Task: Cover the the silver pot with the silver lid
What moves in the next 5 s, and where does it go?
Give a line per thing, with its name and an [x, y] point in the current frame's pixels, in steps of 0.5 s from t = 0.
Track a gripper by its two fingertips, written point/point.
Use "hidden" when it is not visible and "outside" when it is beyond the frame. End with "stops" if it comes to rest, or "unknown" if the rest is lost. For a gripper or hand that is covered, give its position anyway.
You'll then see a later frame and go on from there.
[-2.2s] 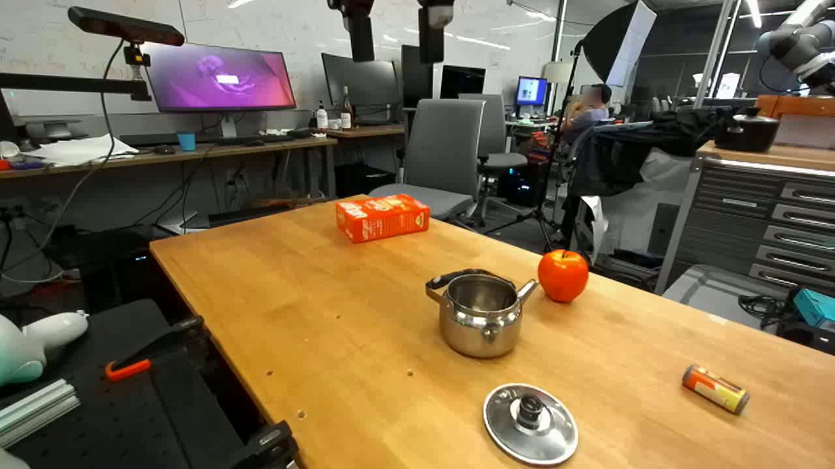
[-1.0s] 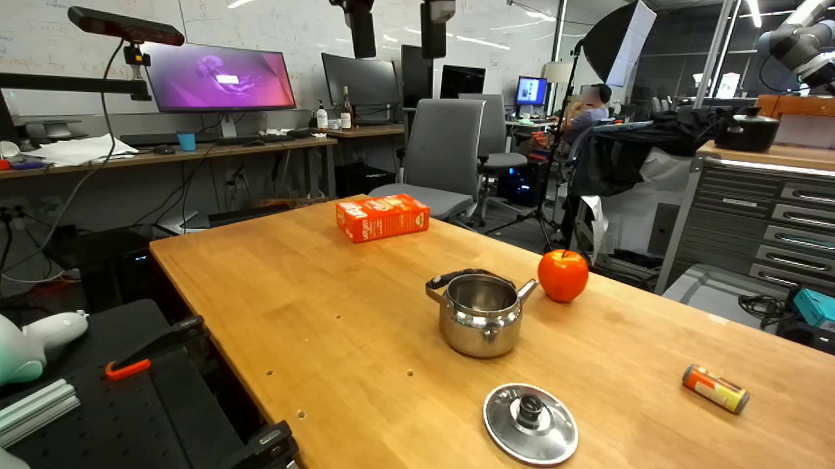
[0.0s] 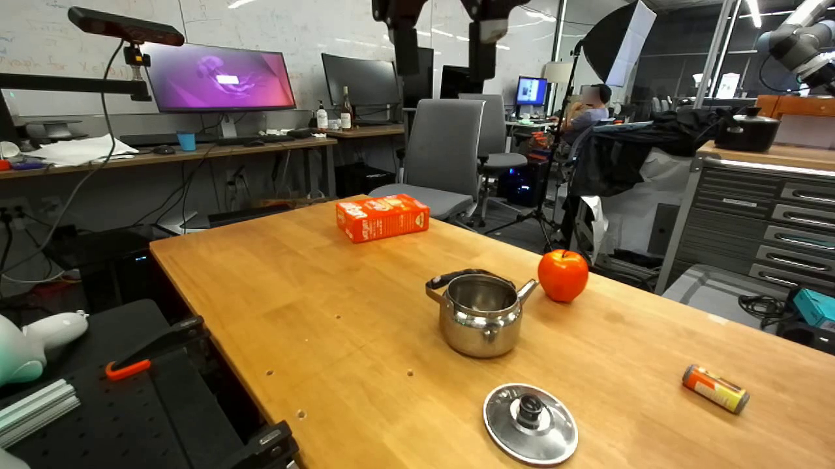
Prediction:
gripper: [483, 78]/[412, 76] [553, 125]/[476, 111] [595, 187]/[518, 158] [604, 244]/[533, 203] [615, 292]/[542, 244] [601, 346]/[530, 290] [575, 387]/[513, 329] [566, 408]/[507, 350] [570, 422]/[510, 361] [559, 425]/[519, 383] [549, 420]/[531, 401]

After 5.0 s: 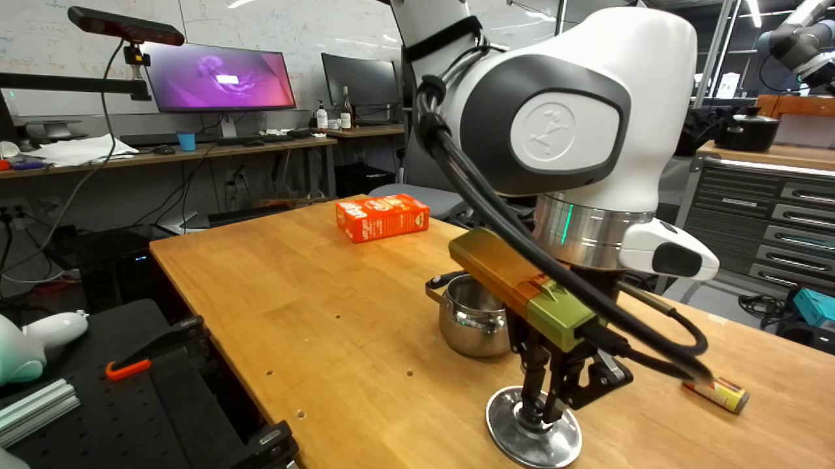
silver lid with black knob: [534, 425] [540, 421] [553, 389] [551, 333] [517, 277] [499, 255] [499, 259] [491, 263] [486, 269] [486, 277] [488, 286]
gripper: [549, 420]/[531, 401] [552, 420]/[533, 401] [576, 383]/[555, 367] [566, 323]/[545, 310] [531, 263]/[512, 255] [511, 243]/[494, 236] [514, 249]/[497, 242] [504, 251]/[487, 245] [497, 258]/[482, 252] [499, 267]/[483, 260] [505, 282]/[489, 274]

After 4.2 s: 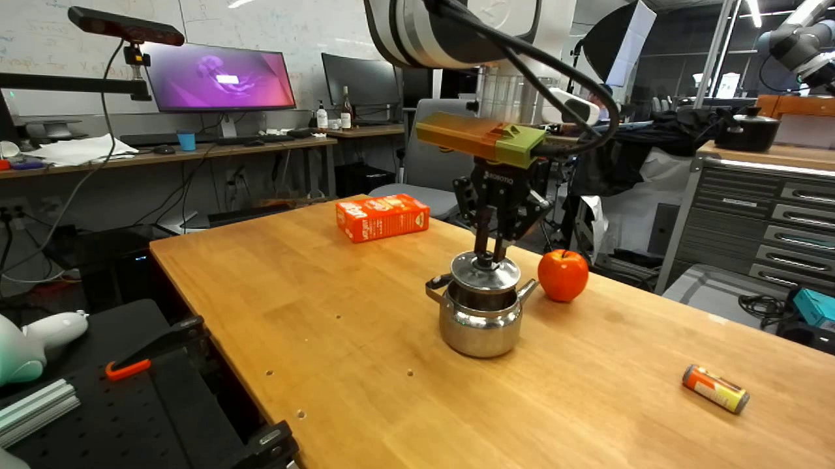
silver lid with black knob: [485, 271] [487, 280] [489, 289] [485, 290] stops
gripper: [498, 261]/[482, 254] [499, 274]/[483, 266] [503, 285]/[487, 277] [501, 279]/[485, 271] [490, 271]/[474, 264] [491, 274]/[475, 266] [497, 276]/[481, 268] [498, 281]/[482, 273] [499, 280]/[482, 272] [502, 271]/[485, 264] [494, 276]/[478, 268]

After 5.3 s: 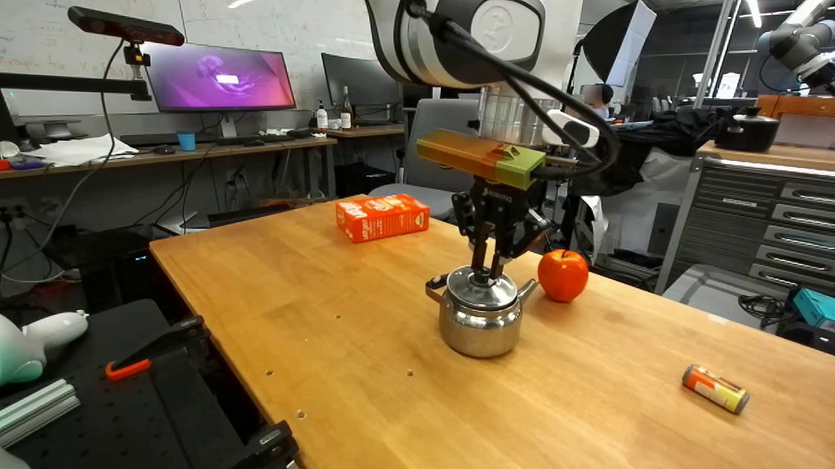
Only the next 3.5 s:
silver lid with black knob: [481, 287] [486, 291] [490, 296] stops
gripper: [494, 278]/[478, 270] [497, 282]/[481, 274] [503, 287]/[487, 279] [511, 292]/[484, 280] [539, 286]/[481, 262] [545, 257]/[486, 236] [525, 218]/[465, 200] [501, 191]/[439, 174]

